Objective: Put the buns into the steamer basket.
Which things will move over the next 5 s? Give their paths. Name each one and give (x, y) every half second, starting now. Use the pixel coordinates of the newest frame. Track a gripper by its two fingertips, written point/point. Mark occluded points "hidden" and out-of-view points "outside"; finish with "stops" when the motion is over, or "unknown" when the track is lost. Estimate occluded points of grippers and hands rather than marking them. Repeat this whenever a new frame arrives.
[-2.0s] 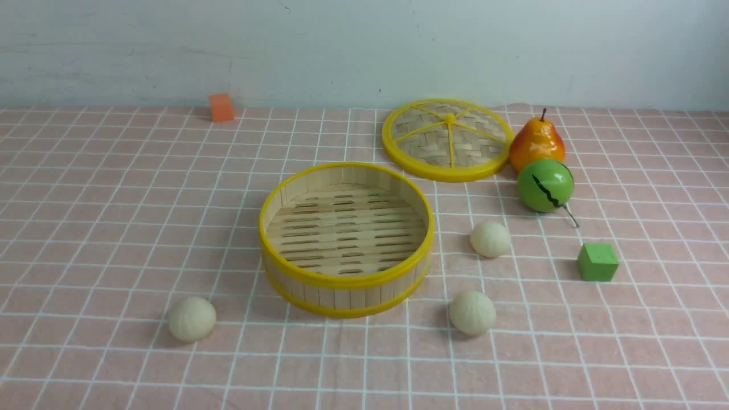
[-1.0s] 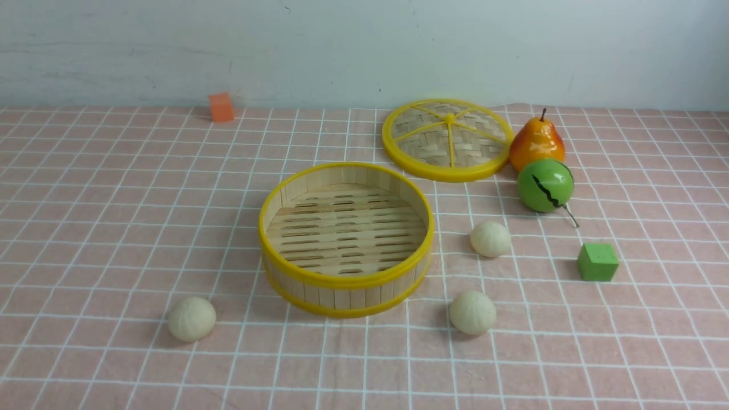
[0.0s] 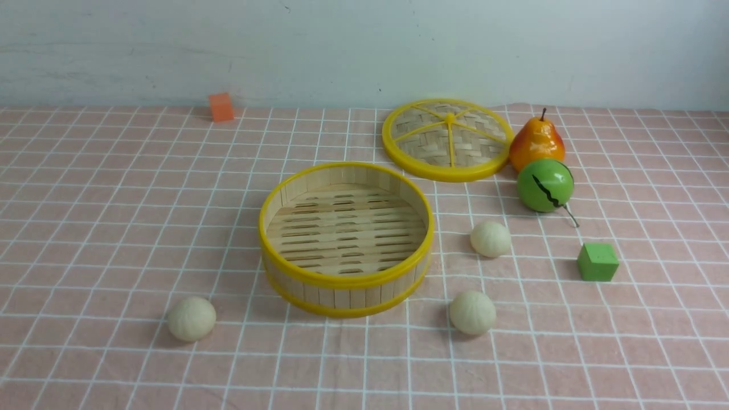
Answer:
white bun: (191, 319) (191, 319) (191, 319) (201, 300) (217, 269) (260, 252) (301, 241) stops
white bun: (472, 312) (472, 312) (472, 312) (472, 312) (472, 312) (472, 312) (472, 312) (463, 299) (421, 235) (363, 232) (361, 245)
robot's left gripper: outside (49, 190)/(49, 190) (202, 255)/(204, 255) (174, 303)/(214, 301) (200, 293)/(200, 293) (286, 189)/(286, 189) (296, 222)/(319, 227) (195, 134)/(231, 135) outside (4, 301)/(40, 306) (7, 298)/(44, 301)
robot's right gripper: outside outside (611, 344)/(613, 344) (589, 356)/(591, 355) (580, 356)/(583, 356) (574, 345)/(578, 344) (548, 334)/(571, 326) (461, 295)/(487, 282) (469, 270)/(471, 269) (360, 248)/(365, 243) (398, 148)/(442, 118)

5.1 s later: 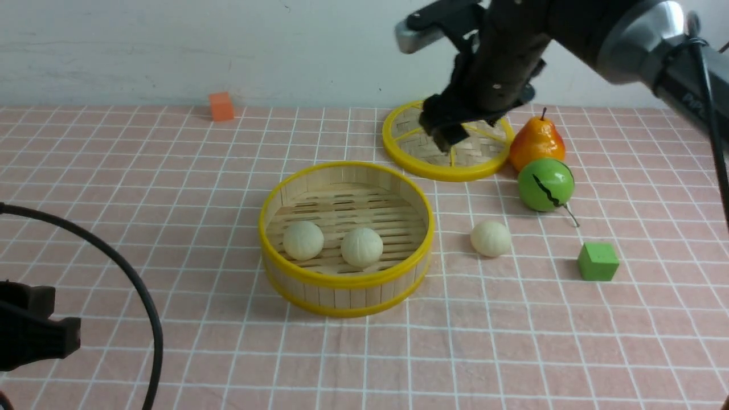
white bun: (490, 238) (490, 238) (499, 214) (443, 219) (387, 224) stops
robot's left gripper: (8, 297)/(45, 299) (11, 295)/(47, 296) (9, 297)/(45, 298) (18, 294)/(54, 295) (25, 289)/(60, 291) (25, 288)/(60, 289) (25, 288)/(60, 289) (25, 289)/(60, 290) (25, 288)/(60, 290) (33, 280)/(67, 282) (57, 263)/(90, 264)
robot's right gripper: (441, 144)/(485, 121) (472, 218)/(500, 210) (492, 209)/(494, 208) (385, 192)/(387, 190) (357, 172)/(389, 147) outside (654, 236)/(654, 236) (603, 344)/(603, 343) (407, 201)/(429, 190) (382, 205)/(406, 196) (379, 215)/(383, 213)

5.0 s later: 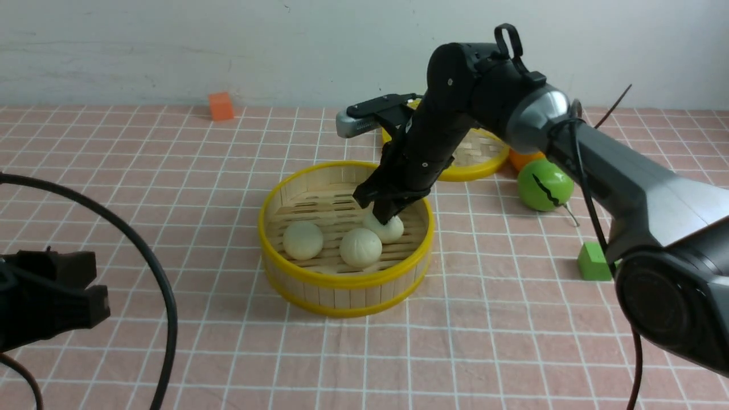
robot's left gripper: (57, 263)/(90, 264) (72, 266)/(104, 268) (80, 272)/(112, 273) outside outside outside outside outside outside outside outside
robot's right gripper: (379, 215)/(383, 213) (379, 204)/(381, 203) (371, 232)/(388, 210) (434, 91)/(453, 79) (726, 111)/(726, 111) (585, 381)/(586, 380) outside outside stops

